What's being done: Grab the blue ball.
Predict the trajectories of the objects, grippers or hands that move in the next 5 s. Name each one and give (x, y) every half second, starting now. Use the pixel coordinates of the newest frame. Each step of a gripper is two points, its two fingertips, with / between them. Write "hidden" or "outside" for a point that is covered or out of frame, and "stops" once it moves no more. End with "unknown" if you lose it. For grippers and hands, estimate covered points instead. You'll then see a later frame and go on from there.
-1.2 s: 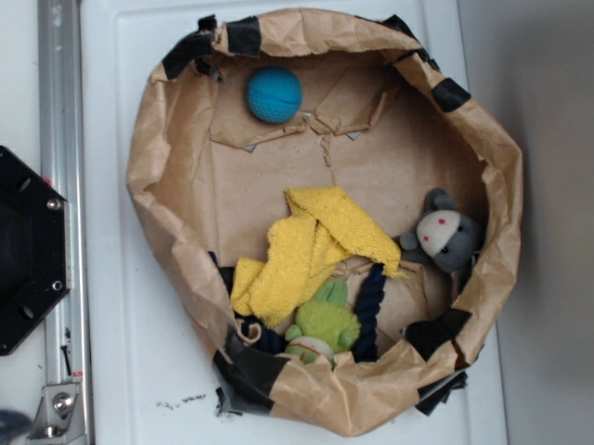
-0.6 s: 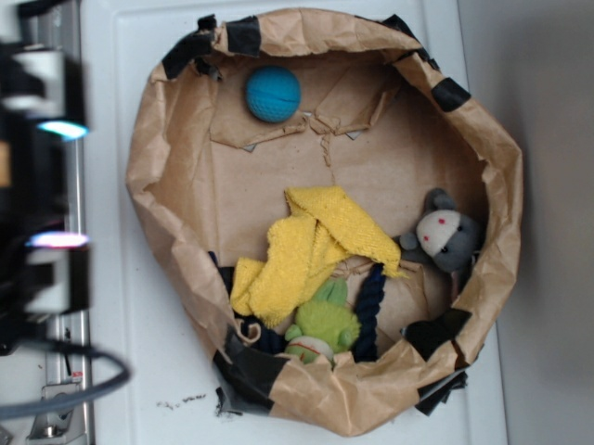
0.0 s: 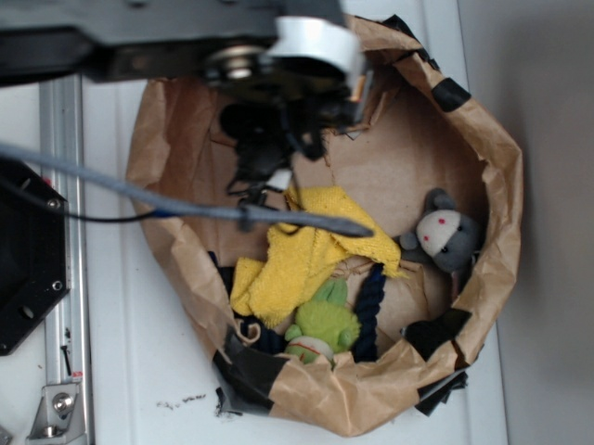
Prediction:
robot's right gripper: (312, 63)/(282, 160) (301, 123)/(256, 194) (300, 120)/(248, 188) (303, 89)/(252, 152) (299, 71)/(259, 123) (291, 77)/(267, 109) (289, 78)/(269, 105) (296, 110)/(283, 143) (283, 109)/(283, 143) (294, 85)/(287, 158) (297, 78)/(260, 163)

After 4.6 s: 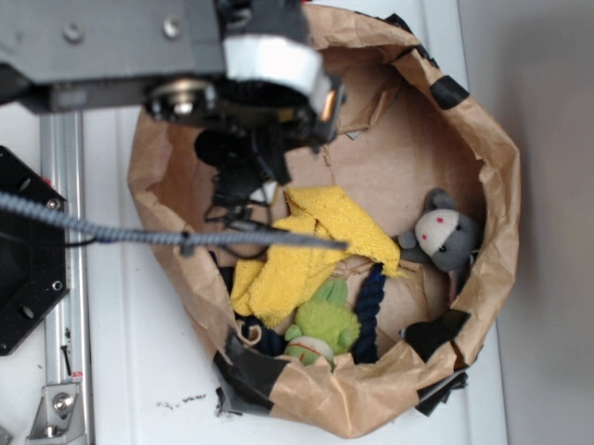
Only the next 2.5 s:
robot's right gripper: (296, 82)/(279, 163) (296, 78)/(259, 161) (290, 72)/(249, 149) (285, 56)/(241, 128) (284, 40)/(241, 105) (286, 40)/(247, 102)

